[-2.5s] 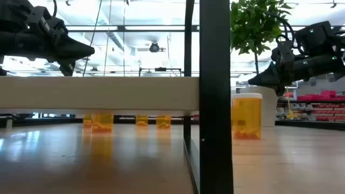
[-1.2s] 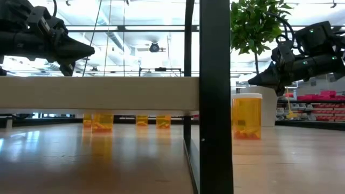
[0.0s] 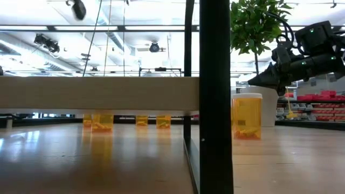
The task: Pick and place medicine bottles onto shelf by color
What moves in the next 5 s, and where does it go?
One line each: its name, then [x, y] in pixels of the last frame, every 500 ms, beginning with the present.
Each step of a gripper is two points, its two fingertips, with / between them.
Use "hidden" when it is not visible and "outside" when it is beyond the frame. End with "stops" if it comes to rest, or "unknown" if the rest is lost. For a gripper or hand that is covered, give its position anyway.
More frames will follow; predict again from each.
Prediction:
left gripper: outside outside [123, 15]/[112, 11] [120, 22]/[114, 33] [99, 40]/[95, 47] [93, 37]/[88, 49] [95, 38]/[87, 51] [94, 34]/[86, 49] stops
right gripper: [248, 81]/[249, 83] [233, 46]/[235, 50] [218, 10]/[221, 17] outside [173, 6]/[177, 19] [161, 8]/[170, 25] [182, 52]/[191, 61] [218, 89]/[234, 90] [217, 102]/[233, 102] [216, 107]/[234, 107] [216, 108]/[233, 108]

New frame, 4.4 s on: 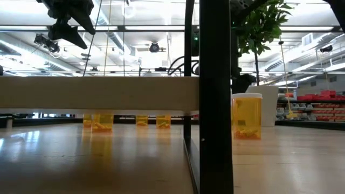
amber pill bottle with white cap: [221, 115] [221, 115] [221, 115] [209, 98] [178, 57] [148, 16] [132, 13] [125, 34] [130, 46] [128, 55] [126, 64]
left gripper: [94, 34]/[86, 48] [94, 34]/[86, 48] [94, 34]/[86, 48] [94, 33]/[87, 47] [94, 29]/[88, 44] [94, 25]/[89, 40] [96, 15]/[89, 27] [98, 3]/[89, 7] [91, 0]/[84, 9] [83, 0]/[76, 18] [85, 3]/[77, 23]
right gripper: [216, 107]/[234, 107] [216, 108]/[234, 108] [218, 109]/[230, 108] [206, 93]/[216, 93] [175, 54]/[186, 54] [144, 16]/[156, 15] [128, 6]/[142, 13] [122, 17]/[138, 34] [129, 29]/[139, 48] [128, 39]/[136, 57] [129, 47]/[137, 63]

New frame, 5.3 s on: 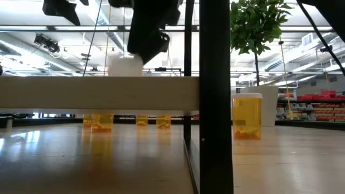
amber pill bottle with white cap: [126, 70] [139, 82] [139, 82] [140, 82] [141, 82] [141, 82] [136, 81] hidden hidden hidden hidden
left gripper: [87, 5]/[79, 25] [87, 4]/[79, 24] [92, 11]/[90, 28] [107, 34]/[122, 43] [112, 65]/[138, 67] [110, 87]/[135, 86] [112, 88]/[128, 87] [113, 38]/[120, 36] outside outside outside
right gripper: [130, 53]/[139, 66] [122, 26]/[131, 48] outside outside outside outside outside outside outside outside outside

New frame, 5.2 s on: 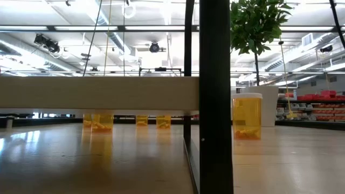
amber pill bottle with white cap: hidden hidden hidden hidden hidden hidden hidden [123, 52] [131, 54] [150, 59] [164, 70]
wooden shelf with black frame: [116, 96] [116, 96] [116, 96] [116, 96] [116, 96] [116, 96] [116, 96] [116, 96] [124, 96] [140, 95] [149, 96]
right gripper: outside outside outside outside outside outside outside [126, 34]/[127, 51] [140, 40]/[130, 53] [158, 44]/[146, 58] [169, 53]/[160, 65]

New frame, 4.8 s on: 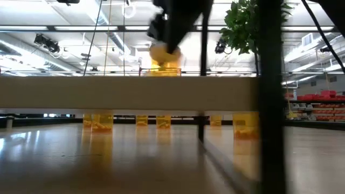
wooden shelf with black frame: [146, 95] [155, 96] [164, 96] [168, 96] stops
left gripper: outside outside outside [106, 0]/[102, 2] [101, 30]/[98, 29] [101, 68]/[100, 65] [101, 87]/[103, 84] [96, 100]/[102, 97] [99, 108]/[104, 105] [98, 108]/[103, 106] [96, 107]/[100, 105]
right gripper: [170, 53]/[160, 65] [167, 52]/[159, 66] [164, 51]/[158, 67] [163, 34]/[159, 33] outside outside outside outside outside outside outside

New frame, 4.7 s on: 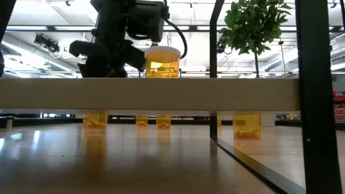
amber pill bottle with white cap: [98, 113] [97, 114] [96, 115] [96, 116] [96, 116] [96, 116] [96, 116] [96, 116] [97, 115] [96, 114] [103, 97]
left gripper: [97, 107]/[101, 105] [95, 106]/[100, 104] [92, 105]/[98, 103] [89, 105]/[96, 102] [93, 105]/[99, 103] [95, 106]/[100, 103] [94, 105]/[100, 103] [90, 103]/[98, 101] [95, 106]/[100, 104] [96, 106]/[100, 104] [103, 86]/[108, 84]

